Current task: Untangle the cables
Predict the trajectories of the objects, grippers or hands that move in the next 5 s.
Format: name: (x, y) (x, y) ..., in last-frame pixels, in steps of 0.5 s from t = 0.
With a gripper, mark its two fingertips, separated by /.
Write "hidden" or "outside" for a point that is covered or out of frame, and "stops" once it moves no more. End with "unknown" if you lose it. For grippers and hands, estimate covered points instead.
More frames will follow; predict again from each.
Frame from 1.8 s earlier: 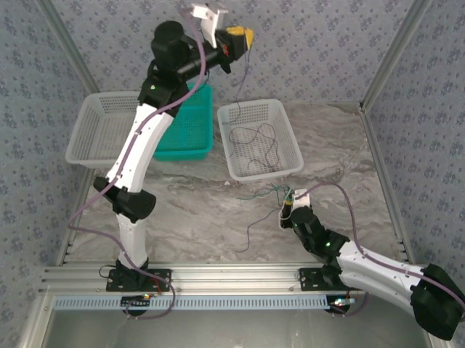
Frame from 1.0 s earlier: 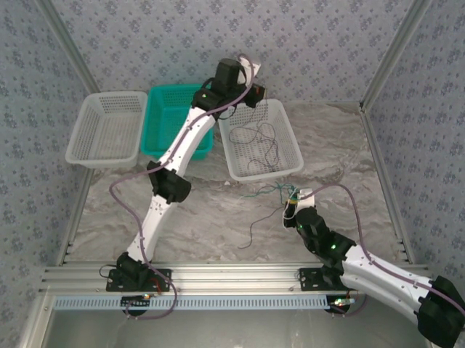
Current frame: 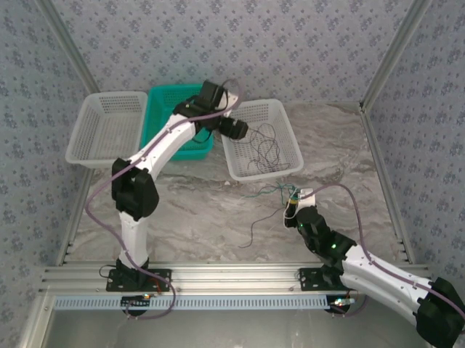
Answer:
purple cable: (264, 215) (263, 215) (258, 212) (258, 212) (258, 212) (258, 213) (258, 217) (263, 216) (269, 212) (275, 207) (277, 199)
green cable: (280, 191) (278, 190) (267, 184) (267, 184) (268, 183) (270, 186) (272, 192) (281, 178) (289, 166) (298, 157) (308, 167)
green cable: (268, 192) (264, 191) (256, 186) (256, 186) (258, 185) (261, 188) (260, 196) (269, 186) (279, 177) (290, 170) (294, 178)
white cable: (288, 210) (285, 208) (275, 204) (275, 204) (276, 203) (275, 203) (273, 203) (281, 195) (285, 193) (287, 194) (295, 197)
white cable: (289, 204) (286, 202) (277, 196) (277, 196) (277, 196) (274, 195) (268, 193) (274, 175) (281, 161) (287, 149) (300, 164)
white cable: (288, 207) (286, 205) (276, 200) (276, 200) (276, 200) (275, 199) (271, 197) (278, 181) (286, 169) (293, 159) (303, 171)
robot's left gripper: (225, 122)/(244, 130) (218, 137)/(235, 150) (244, 174)/(253, 181) (254, 179)/(255, 180) (254, 181)/(257, 184) (256, 177)/(256, 177) (255, 158)/(255, 158) (250, 163)/(253, 166) (251, 168)/(256, 173) (254, 214)/(263, 221) (250, 221)/(258, 229)
robot's right gripper: (290, 201)/(291, 200) (286, 199)/(287, 199) (275, 195)/(276, 194) (274, 194)/(276, 193) (275, 193)/(276, 193) (278, 194)/(279, 193) (282, 205)/(286, 205) (282, 192)/(284, 192) (293, 171)/(295, 171) (297, 169)/(299, 169) (300, 170)/(302, 170)

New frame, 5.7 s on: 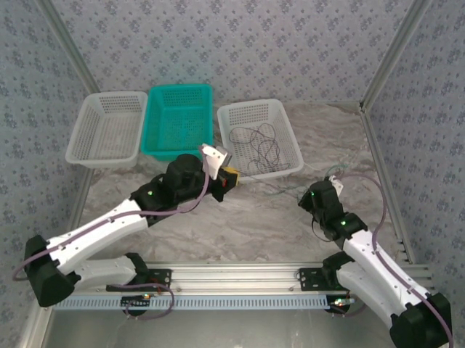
purple cable: (280, 188) (275, 183) (273, 178) (263, 177) (252, 175) (240, 172) (229, 172) (230, 172) (230, 171) (229, 172) (229, 158)
green cable: (323, 180) (310, 202) (306, 196) (295, 195) (284, 191) (272, 186) (256, 170) (256, 173) (258, 176) (257, 178) (255, 165)
green cable: (299, 189) (307, 214) (306, 217) (293, 212) (277, 201) (262, 190) (254, 196) (258, 196) (261, 197) (260, 196) (254, 182)
white cable: (305, 202) (296, 242) (279, 275) stops
white cable: (318, 185) (310, 204) (300, 196) (289, 191) (277, 186) (265, 181) (251, 170) (251, 172) (251, 175) (248, 178) (249, 162)
white cable: (318, 187) (309, 207) (301, 200) (290, 194) (278, 189) (265, 183) (252, 173) (252, 174) (252, 177) (250, 180) (250, 165)
robot's left gripper: (237, 172)/(237, 172) (235, 155)/(235, 155) (240, 155)/(240, 155) (234, 162)/(234, 162) (220, 159)/(220, 159) (198, 159)/(198, 159) (181, 167)/(181, 167) (184, 155)/(184, 155) stops
robot's right gripper: (310, 195)/(311, 196) (301, 180)/(322, 190) (297, 164)/(303, 167) (280, 154)/(292, 177) (267, 188)/(272, 193) (265, 159)/(276, 178) (287, 131)/(295, 149) (258, 169)/(282, 162) (245, 175)/(262, 167) (246, 174)/(253, 170) (253, 156)/(253, 156)

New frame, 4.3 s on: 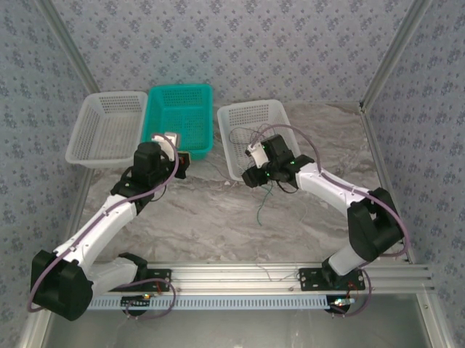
purple cable: (230, 172) (227, 171) (231, 139) (242, 154) (240, 165) (197, 164) (196, 164) (195, 160) (199, 156) (220, 158) (221, 158)
green cable: (260, 178) (254, 178) (256, 146) (291, 165) (299, 187) (225, 217) (225, 217) (224, 215) (226, 205) (233, 195) (227, 190)
green cable: (264, 198) (254, 194) (254, 163) (288, 166) (300, 175) (237, 203) (235, 203) (235, 202) (236, 197) (247, 191) (242, 190)
white cable: (251, 178) (243, 179) (256, 136) (292, 159) (300, 183) (220, 203) (220, 203) (219, 202) (220, 197) (229, 187) (225, 182)
white cable: (253, 179) (246, 181) (257, 142) (292, 163) (300, 185) (222, 207) (221, 207) (221, 205) (222, 200) (231, 191) (227, 185)
robot's left gripper: (188, 154)/(188, 154) (186, 153)/(186, 153) (184, 140)/(184, 140) (165, 130)/(165, 130) (151, 142)/(151, 142) (152, 130)/(152, 130) (153, 129)/(153, 129) (147, 120)/(147, 120) (146, 131)/(157, 130) (167, 180)/(185, 178) (213, 188)/(230, 193)
robot's right gripper: (245, 177)/(256, 171) (248, 167)/(250, 167) (266, 141)/(266, 141) (329, 174)/(329, 174) (342, 205)/(344, 207) (311, 174)/(324, 183) (216, 212)/(232, 198) (190, 175)/(203, 164) (207, 153)/(208, 153) (217, 136)/(218, 136) (213, 139)/(214, 139)

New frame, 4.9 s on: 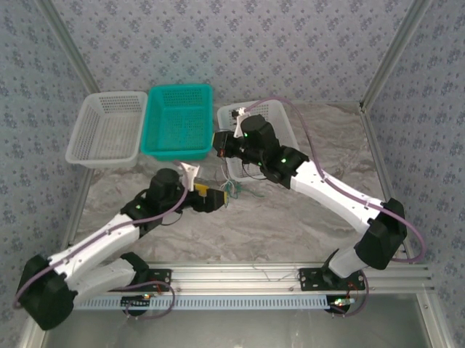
purple cable: (220, 159) (224, 154) (242, 141) (261, 114) (253, 122) (247, 139) (248, 143) stops
green cable: (230, 191) (218, 185) (195, 182) (179, 183) (181, 182) (181, 182) (179, 185) (175, 189) stops
green cable: (243, 190) (236, 189) (216, 188) (203, 189) (204, 189) (203, 190) (199, 192) (193, 195) stops
white cable: (274, 275) (274, 275) (274, 275) (274, 275) (274, 275) (274, 275) (274, 275) (274, 275) (274, 275) (222, 129) (201, 125)
white cable: (227, 183) (215, 178) (190, 178) (174, 180) (177, 179) (178, 180) (179, 181) (185, 183) stops
white cable: (229, 186) (217, 182) (193, 181) (177, 183) (179, 182) (180, 182) (181, 184) (186, 185) stops
robot's left gripper: (208, 189)/(225, 194) (219, 189)/(219, 189) (183, 182)/(183, 182) (172, 190)/(173, 190) (176, 186)/(177, 186) (171, 185)/(175, 184) (159, 181)/(182, 176) (154, 173)/(179, 169) (155, 173)/(180, 168) (148, 164)/(173, 159) (129, 170)/(156, 163)
robot's right gripper: (214, 138)/(215, 138) (214, 134)/(215, 134) (259, 117)/(260, 117) (275, 78)/(275, 78) (254, 84)/(255, 85) (254, 127)/(280, 132) (304, 171)/(327, 189) (246, 240)/(271, 235) (251, 249)/(251, 248) (239, 143)/(239, 143) (199, 41)/(200, 40)

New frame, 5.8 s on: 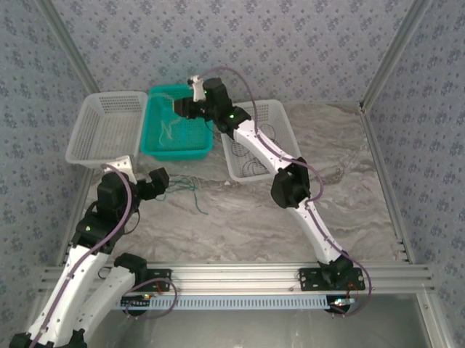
green cable: (173, 188) (173, 188) (173, 188) (173, 188) (173, 188) (180, 184) (193, 173) (194, 176) (189, 185) (180, 198) (185, 203)
green cable: (193, 195) (193, 195) (193, 195) (193, 195) (197, 196) (200, 196) (205, 198) (207, 198) (207, 202) (206, 207) (216, 209)
white cable: (167, 119) (182, 136) stops
white cable: (183, 182) (183, 182) (182, 182) (182, 182) (180, 182) (184, 177) (191, 162) (188, 160) (180, 145) (169, 123) (166, 116)
white cable: (185, 185) (185, 185) (185, 185) (185, 185) (184, 185) (188, 183) (196, 177) (197, 181) (197, 185) (196, 190) (202, 192)
robot's left gripper: (136, 177)/(162, 170) (149, 187)/(170, 176) (142, 191)/(157, 175) (145, 184)/(158, 173) (153, 181)/(153, 181) (168, 166)/(168, 166) (180, 148)/(180, 148) (179, 145)/(179, 145) (153, 124)/(153, 124) (142, 98)/(142, 98) (167, 69)/(167, 69)
robot's right gripper: (174, 104)/(179, 103) (189, 120)/(213, 116) (190, 182)/(210, 171) (191, 190)/(211, 181) (192, 188)/(212, 179) (198, 187)/(220, 175) (179, 178)/(194, 158) (172, 168)/(184, 154) (191, 180)/(193, 178) (205, 191)/(205, 191) (205, 191)/(206, 191)

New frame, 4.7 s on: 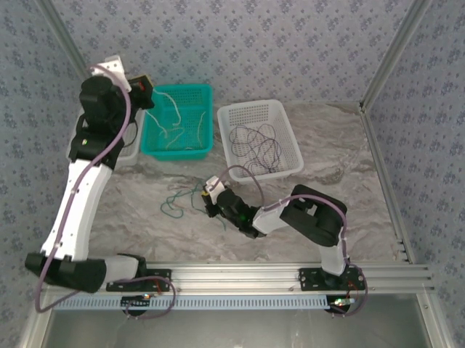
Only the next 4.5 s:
green cable: (177, 203) (190, 203) (204, 204) (218, 204) (237, 203) (240, 202) (226, 195) (209, 180) (192, 181) (189, 176)
green cable: (206, 209) (223, 209) (239, 209) (255, 209) (267, 206) (269, 205) (255, 195) (238, 184) (232, 215) (235, 219)
white cable: (165, 114) (167, 117) (169, 121) stops
white cable: (196, 192) (207, 192) (217, 192) (228, 193) (243, 198) (244, 200) (231, 190) (214, 167) (182, 140) (177, 141)
robot's left gripper: (146, 78)/(146, 78) (168, 90)/(182, 86) (168, 112)/(188, 113) (204, 170)/(219, 190) (225, 175)/(235, 191) (234, 183)/(236, 186) (227, 179)/(227, 179) (204, 151)/(204, 151) (166, 131)/(166, 131) (154, 115)/(154, 115)
robot's right gripper: (204, 191)/(205, 191) (204, 191)/(204, 191) (216, 194)/(216, 193) (243, 189)/(244, 188) (257, 191)/(257, 191) (256, 192)/(257, 191) (258, 192)/(258, 191) (255, 196)/(255, 196) (253, 206)/(254, 206) (253, 209)/(253, 209)

